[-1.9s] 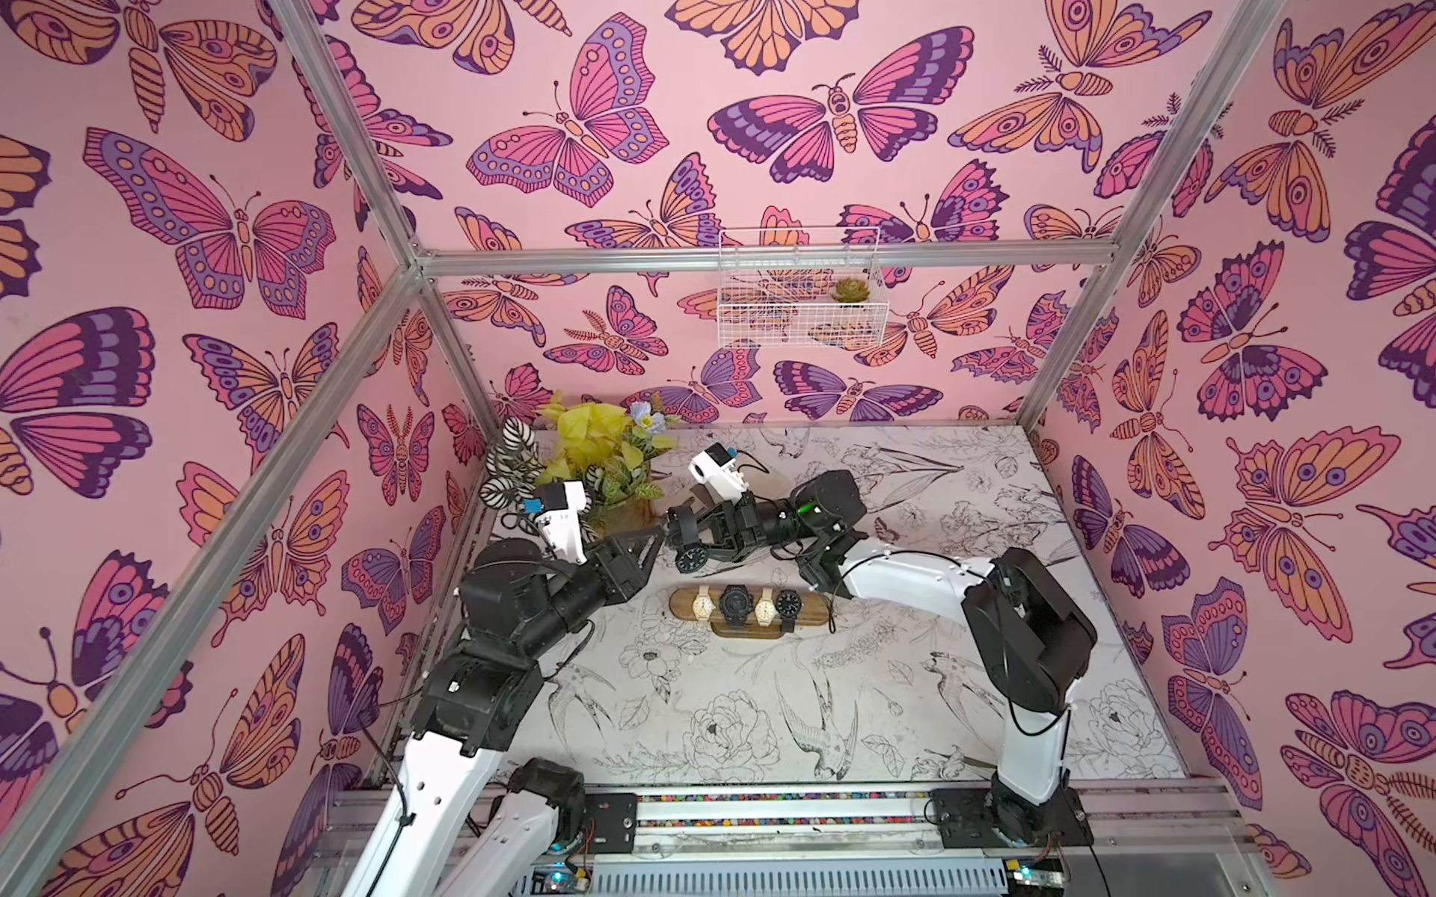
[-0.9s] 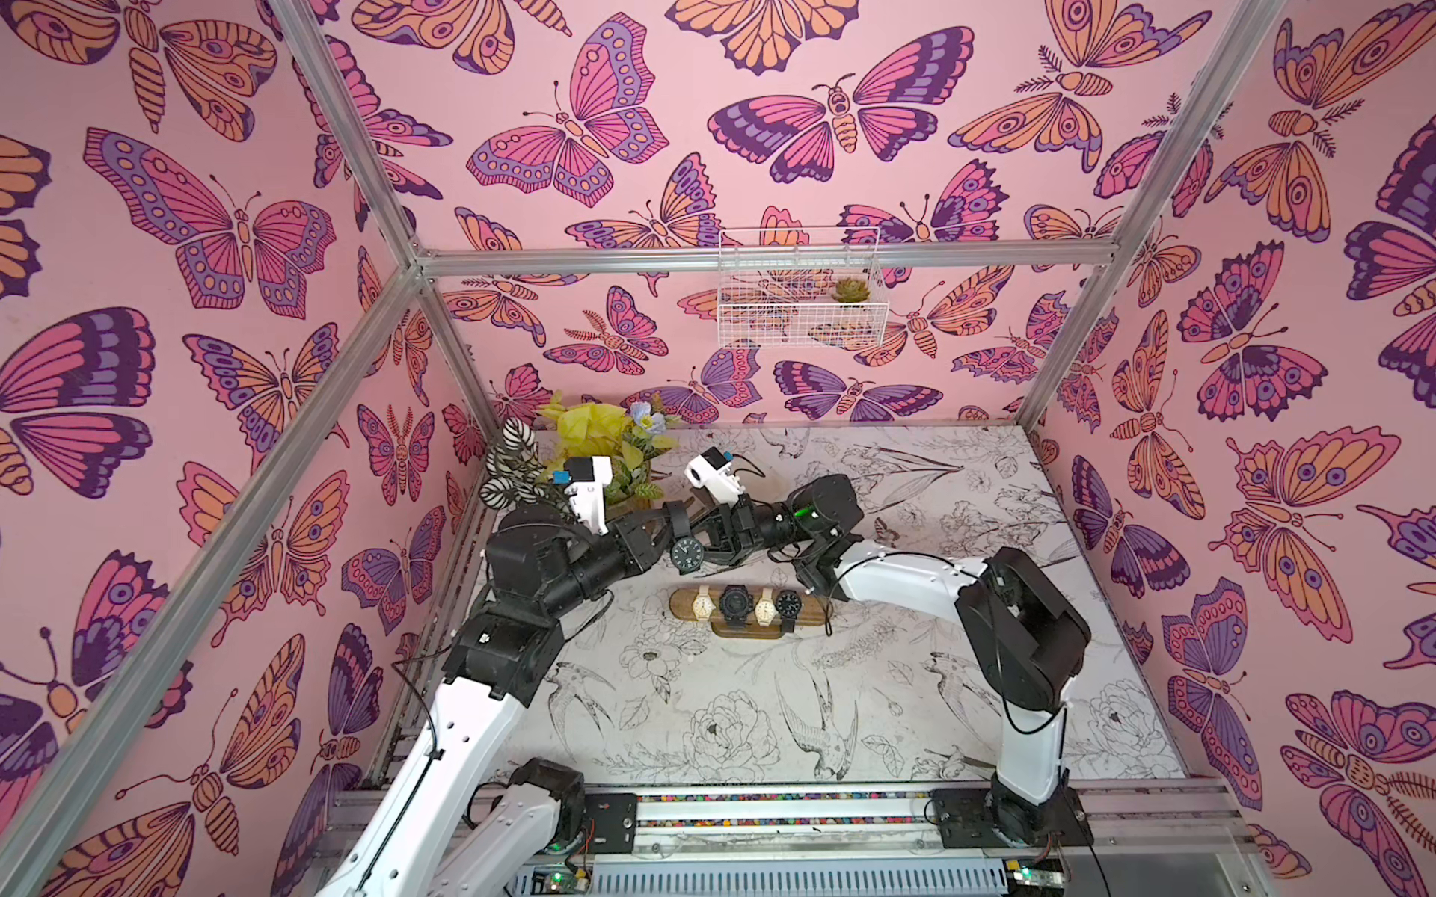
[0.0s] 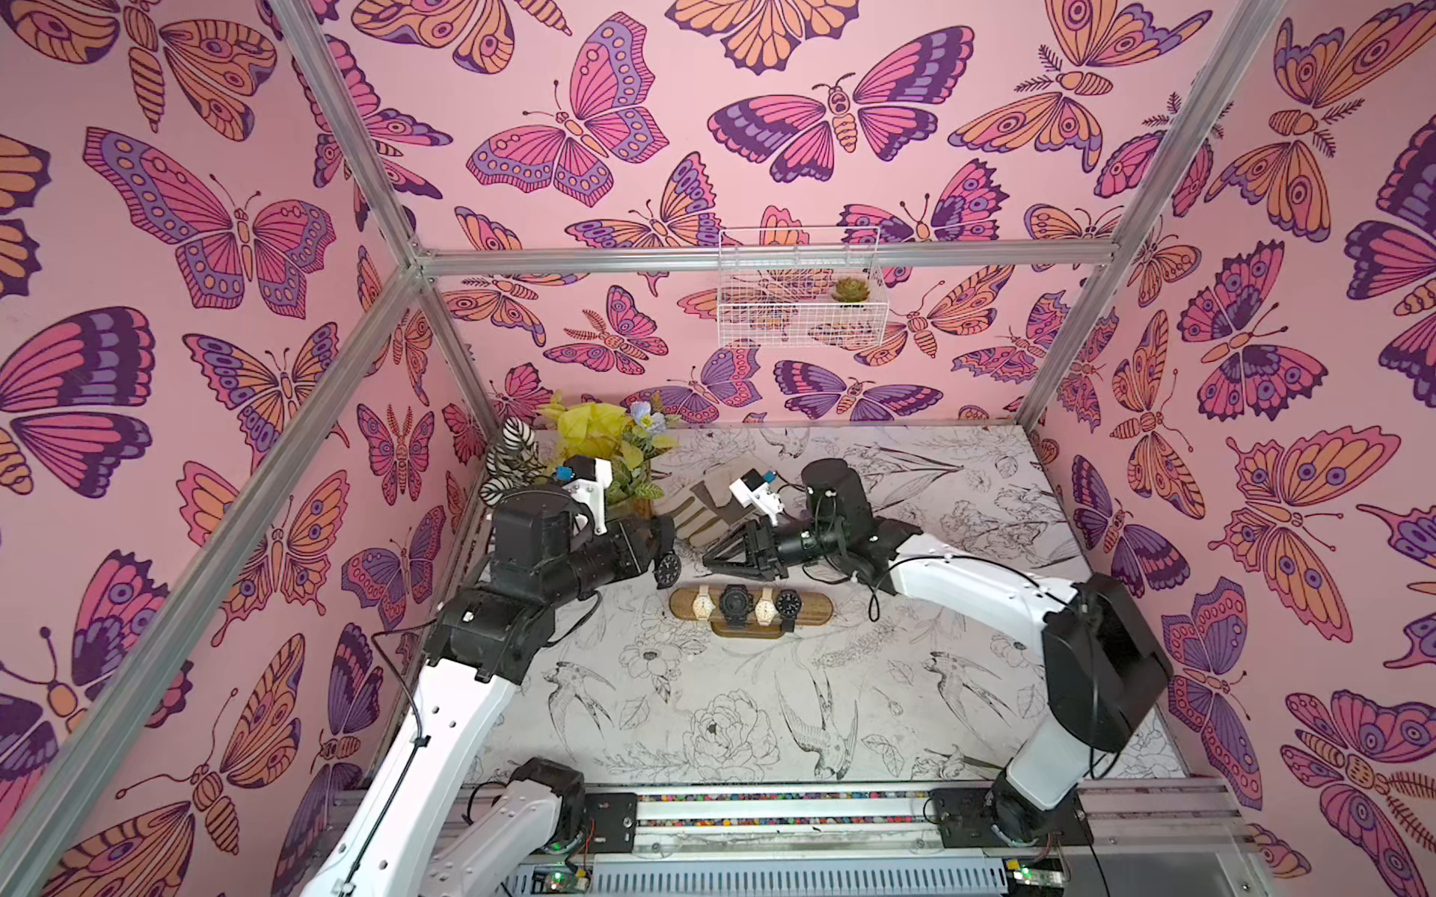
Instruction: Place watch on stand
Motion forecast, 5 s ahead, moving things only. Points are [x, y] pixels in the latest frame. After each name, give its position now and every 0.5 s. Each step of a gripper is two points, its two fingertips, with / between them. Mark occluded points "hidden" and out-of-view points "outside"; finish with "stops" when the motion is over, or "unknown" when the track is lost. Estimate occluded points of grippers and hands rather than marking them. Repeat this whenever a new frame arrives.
black wristwatch: [664, 552] [668, 558] [671, 560] [675, 563] [679, 561] [682, 561] [693, 565] [701, 565] [702, 560] [701, 556] [698, 549]
robot's left gripper: [662, 528]/[665, 527] [661, 542]/[664, 541] [659, 547]/[662, 546] [661, 548]/[664, 548] [666, 551]/[669, 551] [664, 549]/[689, 548] [663, 558]/[696, 559] [692, 556]/[727, 558] [686, 554]/[718, 553] [703, 549]/[716, 548] [706, 545]/[707, 545]
robot's right gripper: [705, 561]/[712, 567] [708, 548]/[724, 540] [694, 563]/[713, 551] [683, 552]/[703, 539] [673, 555]/[692, 544] [684, 551]/[685, 551] [701, 560]/[702, 560] [694, 555]/[694, 555] stops

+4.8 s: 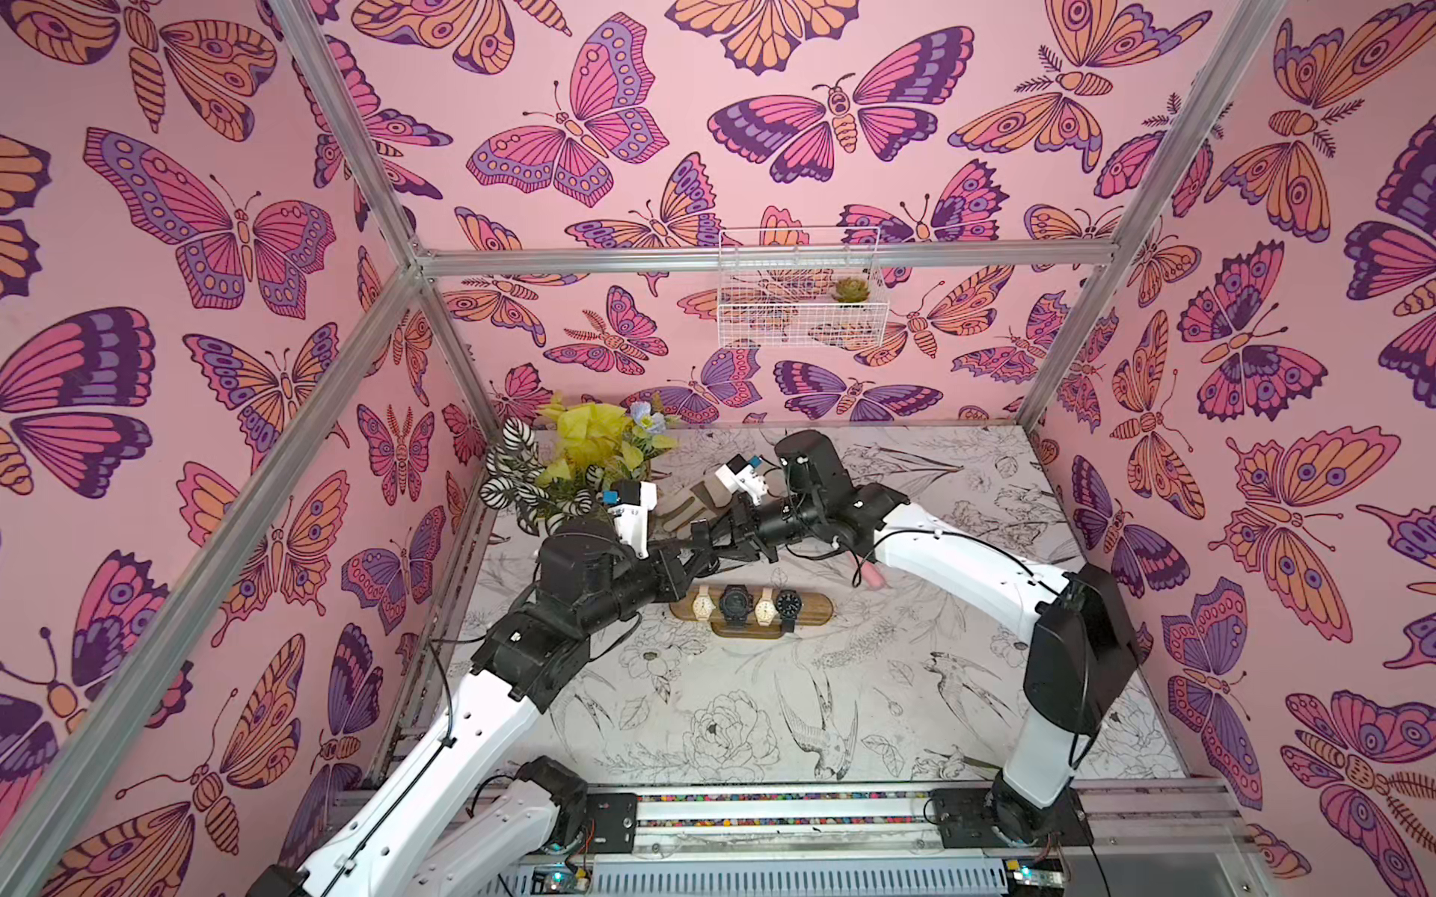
robot's left gripper: [707, 546]/[708, 546] [706, 539]/[707, 539] [694, 523]/[695, 522] [700, 521]/[700, 521] [705, 522]/[705, 522] [707, 519]/[707, 518] [705, 519]/[705, 518] [700, 517]/[701, 516] [693, 519]/[693, 518] stops
robot's right gripper: [693, 549]/[693, 549] [691, 552]/[701, 561] [733, 550]/[742, 550] [719, 584]/[731, 566] [709, 566]/[720, 546] [695, 566]/[702, 551] [694, 565]/[697, 558] [683, 572]/[686, 561] [692, 553]/[692, 548] stops

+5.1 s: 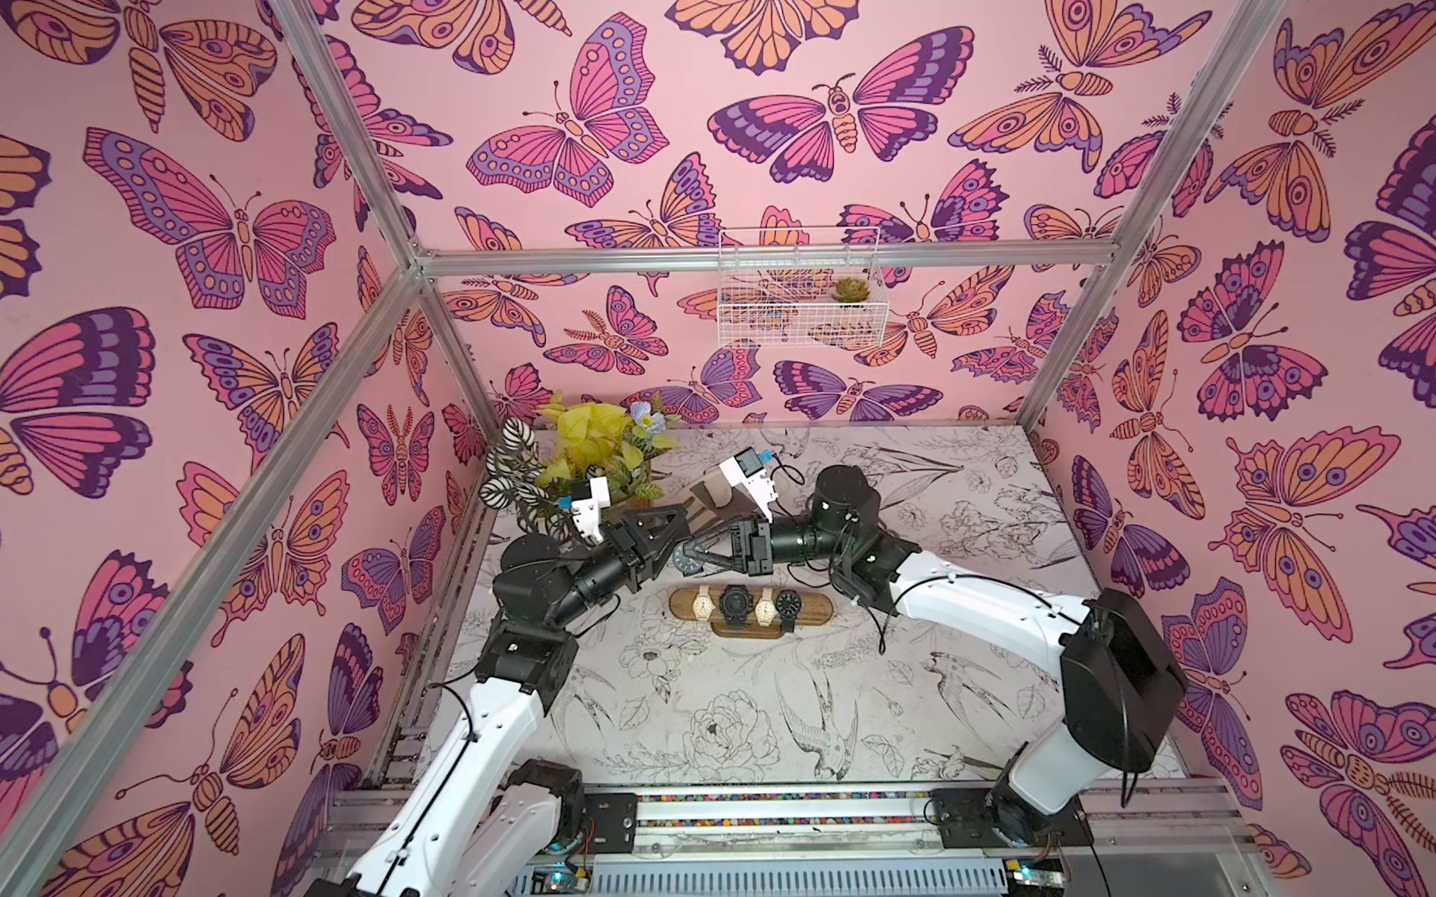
black wristwatch: [687, 552] [716, 556] [801, 558] [837, 588] [832, 599] [821, 603] stops
robot's left gripper: [683, 524]/[684, 508] [657, 535]/[662, 513] [649, 560]/[663, 539] [650, 591]/[668, 568] [648, 599]/[669, 575] [650, 601]/[671, 578] [653, 603]/[673, 580] [662, 606]/[683, 584] stops
robot's right gripper: [685, 550]/[685, 549] [715, 549]/[715, 548] [799, 544]/[799, 545] [835, 576]/[836, 578] [828, 588]/[830, 590] [815, 595]/[816, 596] [813, 597]/[815, 599] [812, 605]/[813, 607] [812, 605]/[813, 606] [812, 603]/[813, 604] [812, 593]/[813, 595]

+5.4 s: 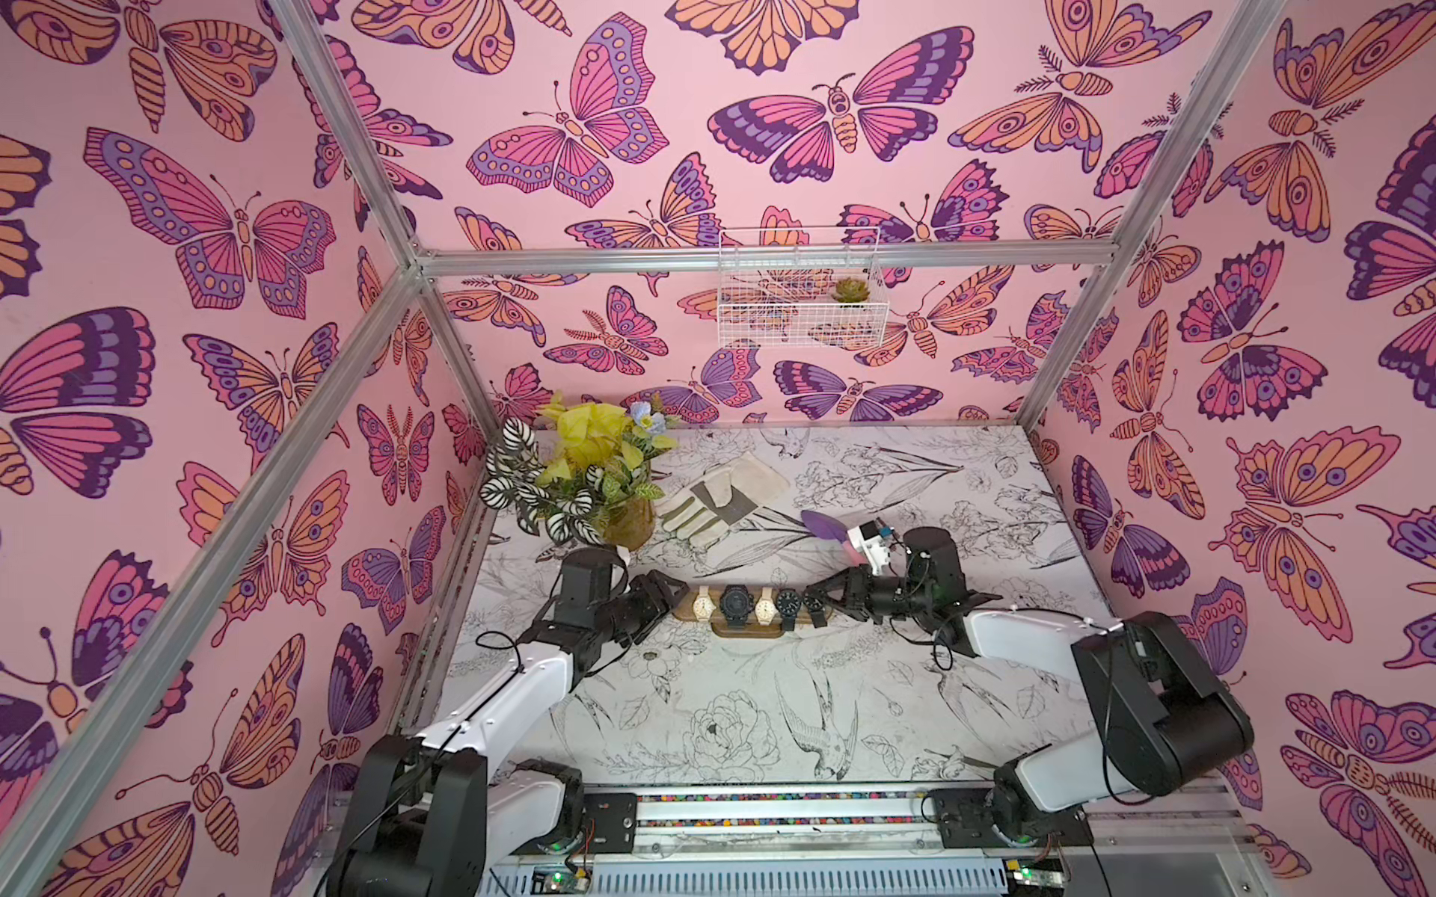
robot's right gripper: [810, 591]/[814, 595] [816, 598]/[826, 603] [826, 605]/[838, 609] [820, 599]/[828, 601] [815, 606]/[822, 607] [822, 592]/[829, 593] [775, 577]/[776, 577] stops

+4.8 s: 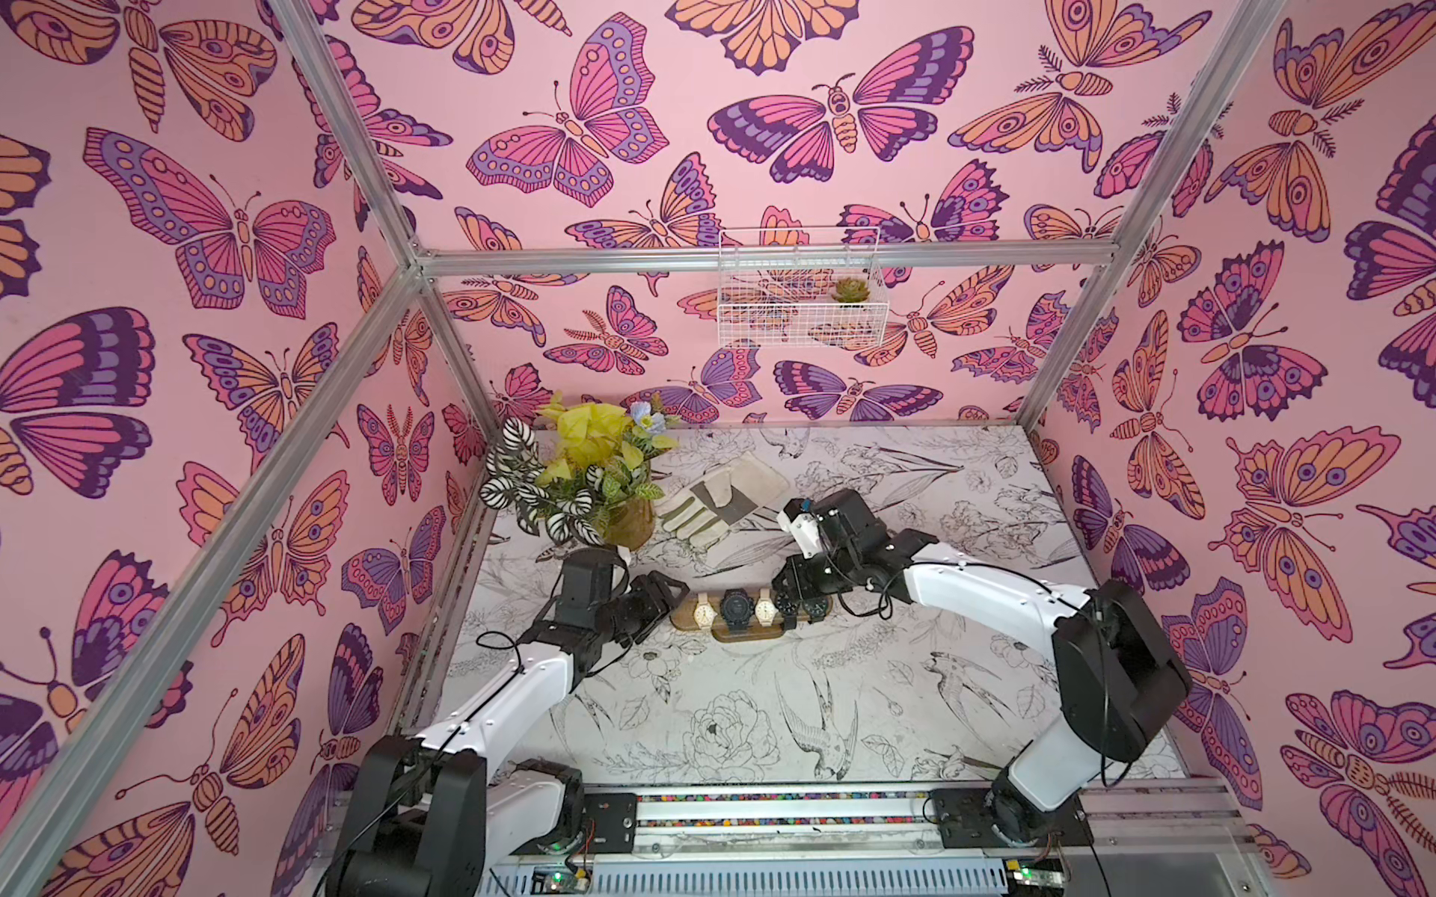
robot's right gripper: [773, 585]/[773, 585] [773, 588]/[774, 587] [773, 616]/[773, 616] [759, 617]/[759, 616] [770, 602]/[770, 602] [775, 609]/[775, 609] [772, 610]/[772, 610] [795, 589]/[795, 589] [835, 597]/[835, 597] [828, 600]/[828, 600] [824, 601]/[824, 601]

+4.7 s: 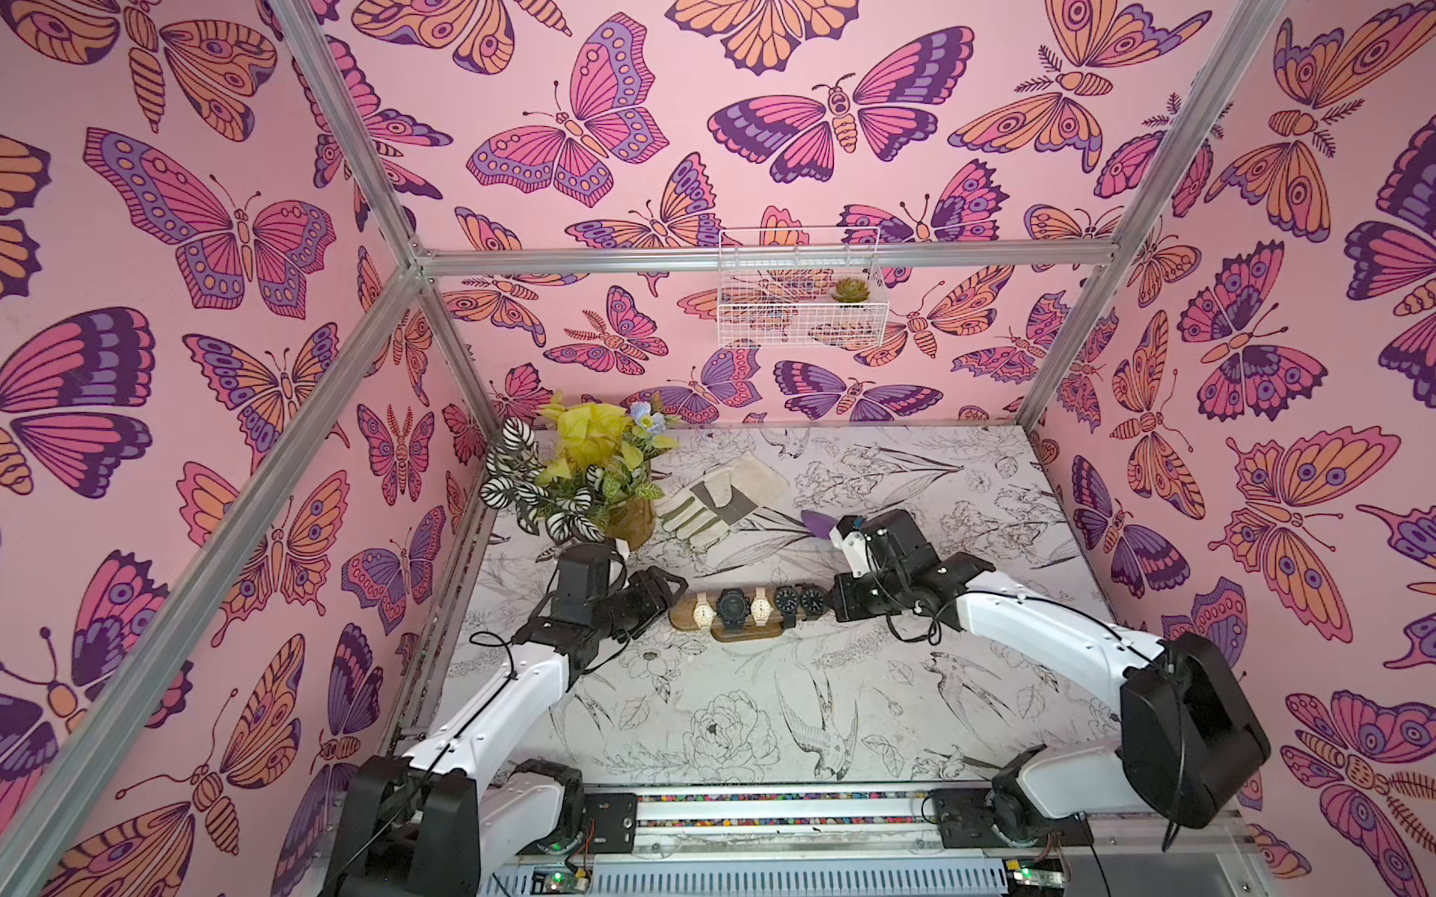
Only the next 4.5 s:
robot's left gripper: [664, 603]/[686, 583] [664, 603]/[686, 584] [664, 603]/[686, 583] [664, 603]/[686, 583] [664, 603]/[686, 583] [662, 591]/[685, 572] [589, 561]/[641, 543] [527, 582]/[587, 566] [560, 554]/[615, 551] [563, 551]/[615, 550]
robot's right gripper: [825, 601]/[825, 601] [823, 602]/[823, 602] [796, 591]/[796, 591] [797, 594]/[797, 594] [800, 595]/[800, 595] [813, 582]/[820, 580] [889, 535]/[945, 533] [941, 566]/[1002, 568] [942, 544]/[999, 552] [939, 551]/[993, 558]

